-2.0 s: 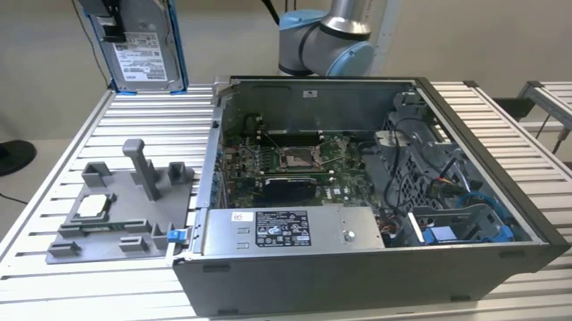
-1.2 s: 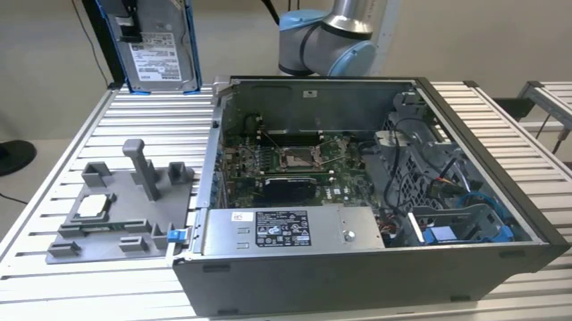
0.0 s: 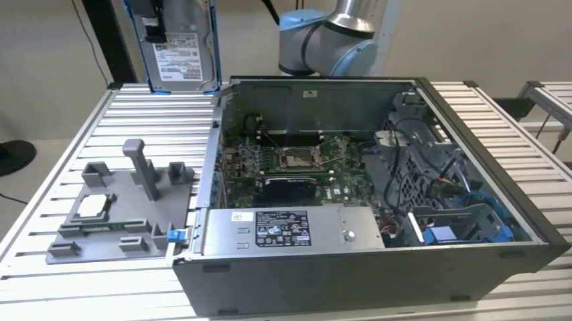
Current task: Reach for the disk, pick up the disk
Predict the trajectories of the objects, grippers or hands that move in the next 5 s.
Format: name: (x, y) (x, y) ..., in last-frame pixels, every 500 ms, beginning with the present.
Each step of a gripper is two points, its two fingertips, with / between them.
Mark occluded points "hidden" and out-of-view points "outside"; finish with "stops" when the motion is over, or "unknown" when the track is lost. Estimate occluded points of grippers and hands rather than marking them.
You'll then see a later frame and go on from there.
hard disk in blue caddy: (177, 41) (187, 41) (196, 41) (206, 41) (217, 41) (227, 42) (237, 42) (246, 42) (255, 42) (264, 42) (273, 42)
black two-finger gripper: (156, 42)/(161, 35) (166, 42)/(170, 35) (176, 42)/(180, 35) (187, 43)/(190, 36) (198, 43)/(201, 36) (209, 43)/(211, 36) (219, 43)/(222, 36) (228, 43)/(231, 36) (238, 43)/(240, 36) (247, 43)/(248, 36) (256, 44)/(256, 37)

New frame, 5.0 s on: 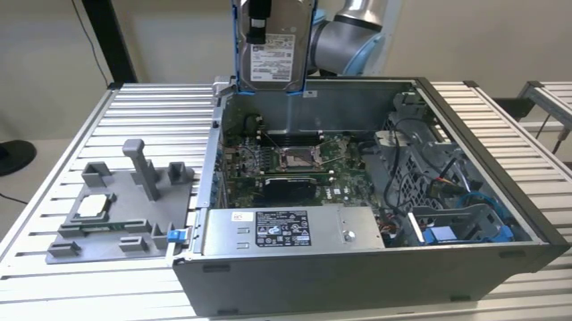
hard disk in blue caddy: (273, 42) (282, 42) (291, 42) (300, 42) (308, 42) (318, 42) (327, 43) (337, 43) (347, 43) (357, 43) (367, 43)
black two-finger gripper: (256, 44)/(256, 37) (265, 44)/(265, 37) (274, 44)/(274, 37) (283, 44)/(283, 37) (292, 44)/(292, 37) (302, 44)/(301, 37) (311, 44)/(310, 37) (321, 45)/(320, 38) (332, 45)/(330, 38) (343, 46)/(340, 39) (353, 46)/(350, 39)

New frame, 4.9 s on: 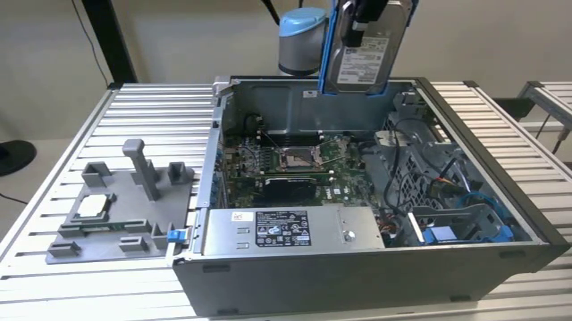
hard disk in blue caddy: (366, 43) (375, 43) (384, 43) (394, 43) (403, 43) (409, 43) (413, 44) (415, 46) (416, 48) (421, 53) (426, 57)
black two-finger gripper: (351, 46)/(349, 39) (361, 47)/(358, 39) (371, 47)/(368, 40) (381, 47)/(377, 40) (391, 47)/(387, 40) (396, 48)/(392, 41) (401, 48)/(397, 41) (402, 50)/(399, 43) (404, 52)/(400, 45) (408, 56)/(404, 49) (413, 62)/(408, 54)

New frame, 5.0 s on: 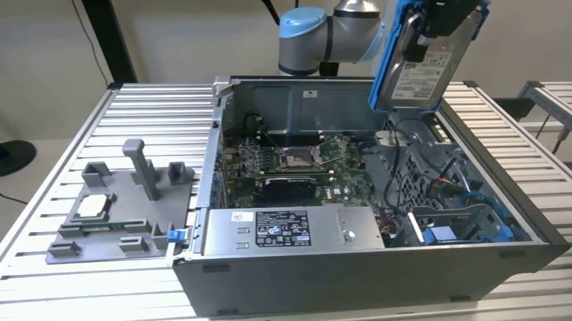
hard disk in blue caddy: (426, 57) (431, 62) (437, 67) (443, 73) (451, 81) (461, 91) (470, 100) (477, 111) (485, 121) (492, 130) (497, 132)
black two-finger gripper: (413, 62)/(408, 54) (417, 67)/(413, 59) (422, 73)/(417, 64) (428, 78)/(422, 70) (436, 87)/(430, 79) (445, 98)/(439, 89) (454, 109)/(447, 100) (462, 122)/(455, 111) (469, 134)/(462, 123) (477, 145)/(469, 132) (483, 148)/(475, 135)

